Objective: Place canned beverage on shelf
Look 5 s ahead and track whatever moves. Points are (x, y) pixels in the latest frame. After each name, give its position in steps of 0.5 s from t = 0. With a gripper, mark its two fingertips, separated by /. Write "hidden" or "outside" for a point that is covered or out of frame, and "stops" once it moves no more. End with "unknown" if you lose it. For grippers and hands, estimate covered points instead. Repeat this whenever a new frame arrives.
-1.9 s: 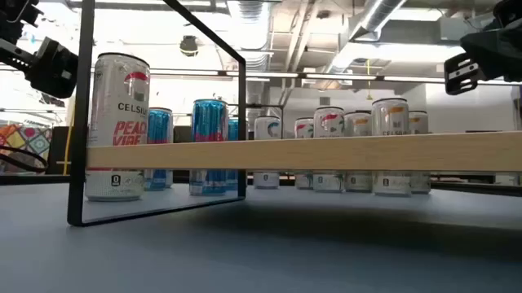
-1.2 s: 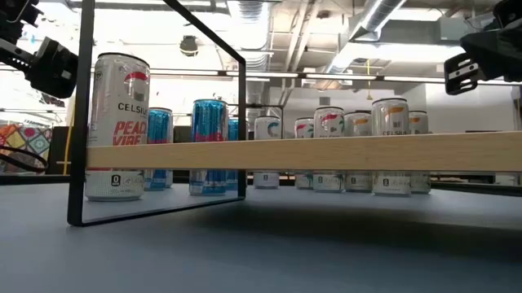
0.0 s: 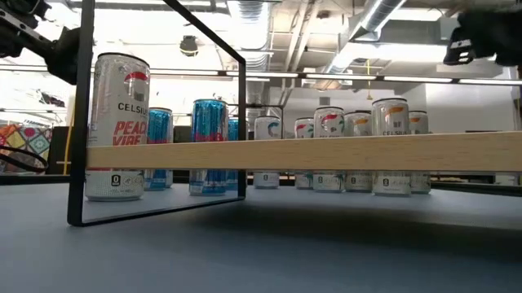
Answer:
left gripper: (93, 59)/(90, 64) (102, 41)/(100, 45) (112, 23)/(109, 26) (101, 22)/(98, 27) (91, 21)/(86, 28) (89, 22)/(84, 31) (89, 25)/(84, 33) (89, 24)/(84, 32) (88, 21)/(84, 28) (88, 18)/(83, 24) (88, 15)/(83, 21)
right gripper: (445, 63)/(449, 48) (448, 54)/(449, 44) (451, 45)/(450, 41) (451, 30)/(452, 26) (451, 14)/(453, 10) outside outside outside outside (347, 5)/(352, 3) (349, 17)/(356, 23)

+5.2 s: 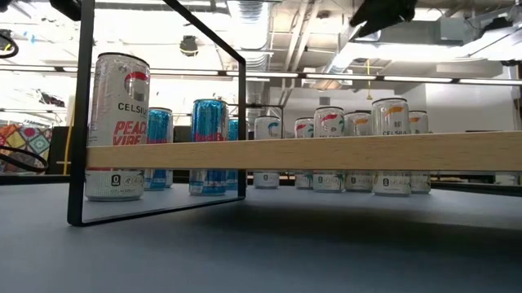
white Celsius Peach Vibe can: (329, 150) (329, 150) (328, 149) (328, 149) (328, 149) (329, 150) (329, 149) (329, 147) (329, 145) (319, 106) (308, 58)
left gripper: (88, 13)/(83, 20) (88, 17)/(83, 23) (88, 22)/(83, 28) (88, 25)/(83, 31) (88, 26)/(83, 33) stops
right gripper: (350, 24)/(359, 37) (340, 66)/(344, 66) (332, 103)/(335, 101) (326, 105)/(330, 104) (326, 106)/(330, 105) (326, 107)/(330, 105) (327, 110)/(331, 109) (328, 118)/(332, 115) (330, 125)/(333, 122) (321, 84)/(334, 83) (310, 30)/(335, 33)

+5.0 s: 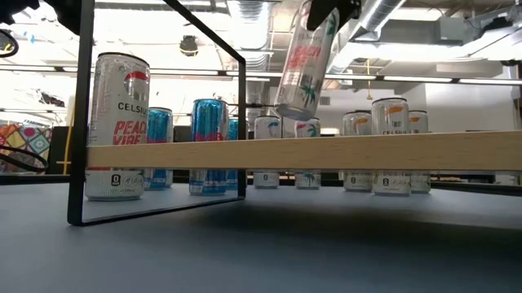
white Celsius Peach Vibe can: (308, 58) (289, 43) (286, 48) (285, 72) (282, 77) (278, 80) (274, 82) (268, 82) stops
right gripper: (310, 30)/(335, 33) (290, 12)/(316, 16) (289, 12)/(314, 15) (284, 34)/(309, 37) (280, 42)/(305, 43) (276, 47)/(301, 47) (272, 51)/(296, 51) (266, 51)/(291, 51) (263, 47)/(289, 48) (268, 50)/(290, 53) (276, 40)/(293, 47)

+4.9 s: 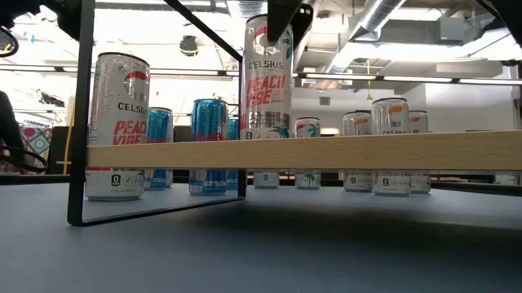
white Celsius Peach Vibe can: (118, 127) (118, 127) (118, 127) (118, 127) (118, 127) (118, 127) (118, 127) (118, 127) (118, 127) (118, 126) (128, 121)
left gripper: (91, 28)/(86, 36) (118, 8)/(116, 11) (139, 25)/(136, 29) (130, 36)/(126, 40) (120, 47)/(116, 50) (111, 57)/(107, 59) (108, 61)/(104, 63) (106, 66)/(100, 68) stops
right gripper: (272, 42)/(292, 51) (294, 33)/(298, 32) (293, 25)/(296, 25) (242, 18)/(250, 19) (191, 10)/(204, 12) (146, 8)/(165, 12) (127, 28)/(153, 37) (107, 47)/(142, 62) (102, 57)/(136, 72) (107, 60)/(135, 72) (120, 58)/(145, 67)

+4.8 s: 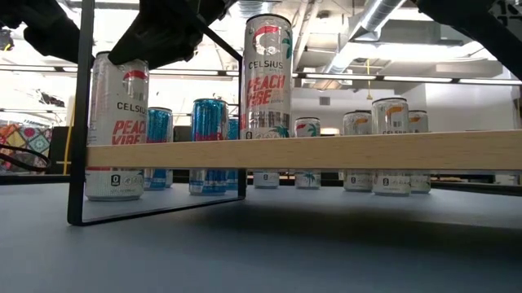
white Celsius Peach Vibe can: (268, 82) (268, 82) (268, 82) (268, 82) (257, 81) stops
white Celsius Peach Vibe can: (117, 126) (149, 110) (197, 84) (269, 26) (310, 6) (292, 17) (252, 28) (230, 35) (214, 45) (206, 53) (219, 58)
blue Red Bull can: (209, 147) (220, 148) (238, 151) (283, 171) (292, 177) stops
left gripper: (104, 68)/(99, 69) (104, 65)/(99, 68) (103, 57)/(101, 65) (102, 39)/(107, 61) (103, 38)/(107, 60) (105, 38)/(109, 59) (112, 34)/(112, 54) (115, 24)/(115, 49) (116, 12)/(116, 44) (117, 3)/(118, 40) (118, 3)/(118, 39)
right gripper: (110, 62)/(135, 72) (141, 49)/(166, 58) (189, 29)/(212, 36) outside outside outside outside outside outside outside outside

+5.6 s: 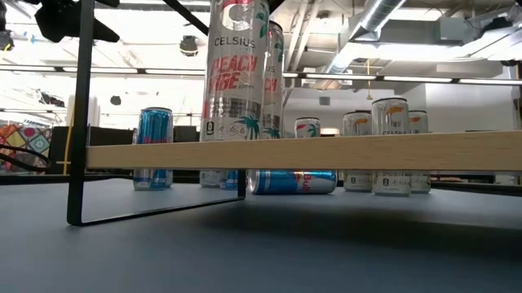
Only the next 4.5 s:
white Celsius Peach Vibe can: (234, 64) (253, 63) (249, 65) (242, 65) (240, 65) (238, 64) (236, 62) stops
left gripper: (119, 3)/(119, 39) (119, 3)/(119, 39) (119, 3)/(119, 39) (119, 3)/(119, 39) (119, 3)/(119, 39) (119, 3)/(119, 39) (118, 4)/(119, 39) (118, 5)/(120, 39) (120, 8)/(125, 36) (133, 24)/(135, 29)
right gripper: (241, 0)/(268, 14) (258, 0)/(283, 11) (252, 0)/(278, 13) (246, 0)/(272, 15) (244, 0)/(271, 15) (243, 0)/(269, 12) outside outside outside (285, 27)/(304, 24)

